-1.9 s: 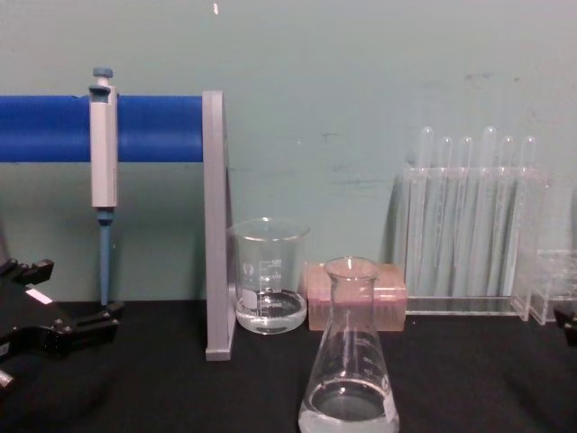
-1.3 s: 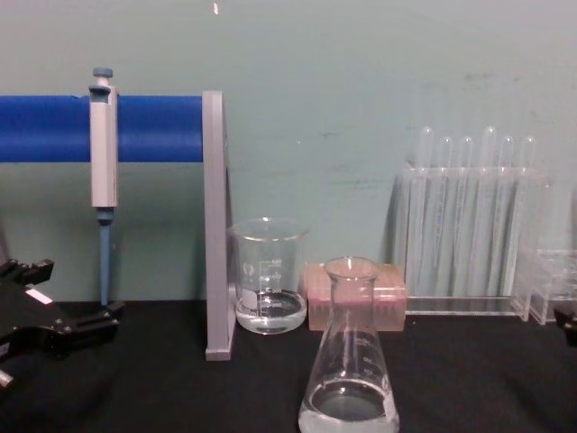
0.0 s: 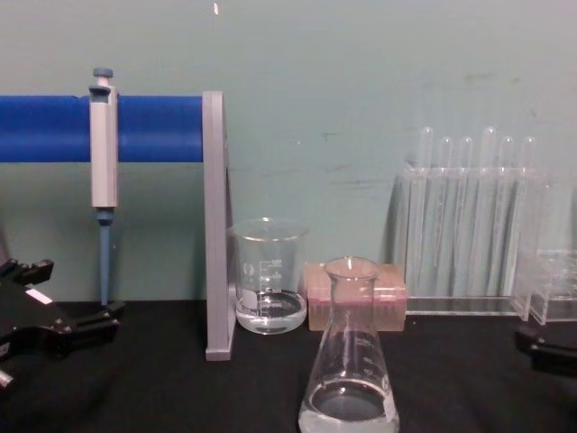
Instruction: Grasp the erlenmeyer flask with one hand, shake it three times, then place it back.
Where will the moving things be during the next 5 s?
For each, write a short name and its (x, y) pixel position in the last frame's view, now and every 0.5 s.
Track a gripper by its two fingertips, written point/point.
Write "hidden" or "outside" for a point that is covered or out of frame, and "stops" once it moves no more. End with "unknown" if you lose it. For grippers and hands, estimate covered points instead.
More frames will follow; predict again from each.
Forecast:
robot's right gripper: (522, 335)/outside (460, 344)/(517, 303) (407, 340)/(460, 297) (379, 331)/(430, 291) (353, 319)/(403, 282) (334, 309)/(382, 272) (325, 304)/(372, 268) (323, 305)/(371, 269) (324, 305)/(371, 269) (327, 302)/(367, 271) (337, 294)/(358, 278)

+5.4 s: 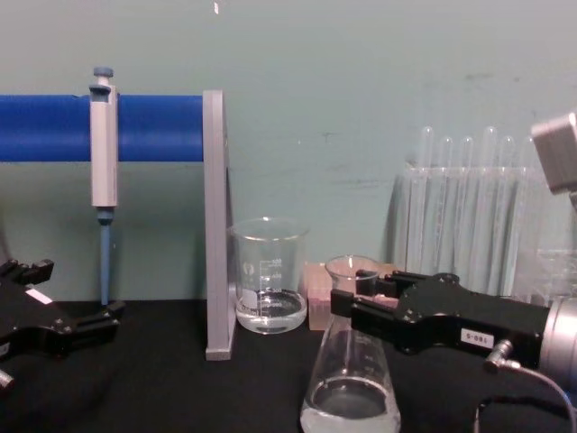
glass erlenmeyer flask: (351, 361) (354, 346) (373, 289) (365, 280) (351, 284) (336, 289) (321, 297) (384, 262) (392, 262) (401, 261) (410, 259)
robot's right gripper: (337, 294)/(358, 278) (339, 283)/(361, 267) (361, 212)/(386, 200) (384, 189)/(412, 178) (377, 191)/(404, 178) (325, 209)/(352, 192) (310, 215)/(337, 197) (373, 189)/(404, 176) (468, 176)/(505, 166) (468, 179)/(504, 170) (374, 194)/(407, 180)

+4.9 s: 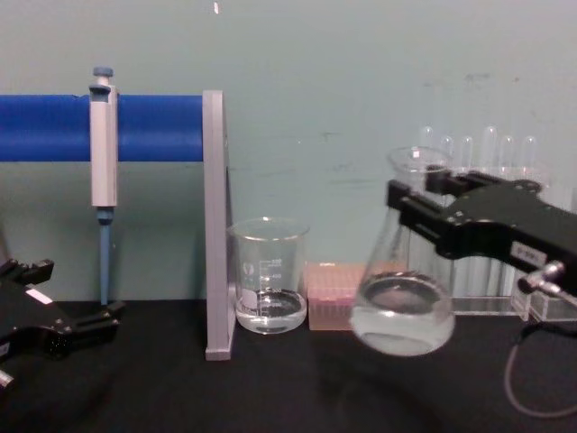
glass erlenmeyer flask: (408, 261) (421, 254) (435, 247) (448, 241) (497, 238) (481, 242) (423, 252) (363, 272) (357, 279) (357, 283) (356, 298)
robot's right gripper: (396, 189)/(429, 176) (321, 203)/(353, 186) (338, 192)/(370, 176) (443, 169)/(478, 160) (508, 163)/(545, 156) (497, 168)/(533, 161) (416, 178)/(448, 168) (352, 195)/(382, 183) (347, 201)/(376, 188) (346, 206)/(375, 193) (345, 221)/(372, 208)

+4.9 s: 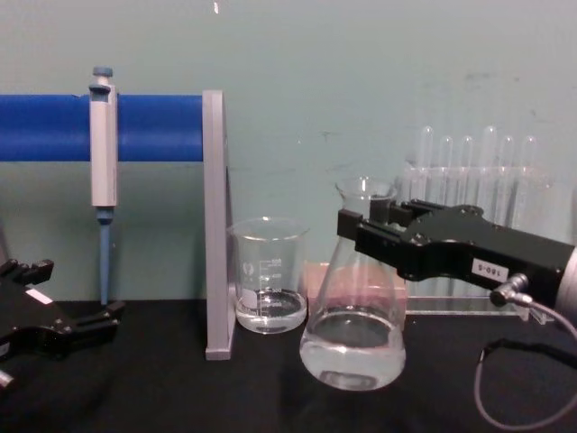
glass erlenmeyer flask: (357, 293) (352, 318) (343, 338) (340, 348) (336, 357) (336, 363) stops
robot's right gripper: (345, 217)/(373, 204) (339, 242)/(365, 228) (327, 265)/(352, 249) (323, 275)/(347, 259) (319, 287)/(343, 270) (317, 295)/(341, 277) (317, 299)/(340, 281) (317, 301)/(340, 283) (317, 302)/(340, 284) (312, 310)/(344, 285) (304, 317)/(354, 277)

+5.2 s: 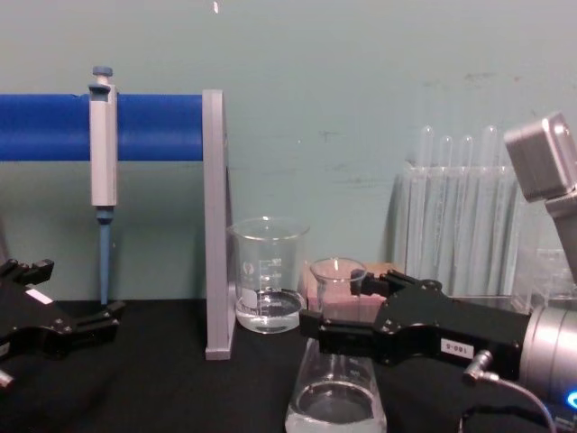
robot's right gripper: (304, 316)/(354, 277) (304, 315)/(354, 276) (315, 326)/(364, 285) (368, 337)/(415, 294) (425, 277)/(483, 247) (460, 267)/(529, 248) (456, 303)/(524, 284) (452, 310)/(520, 290) stops

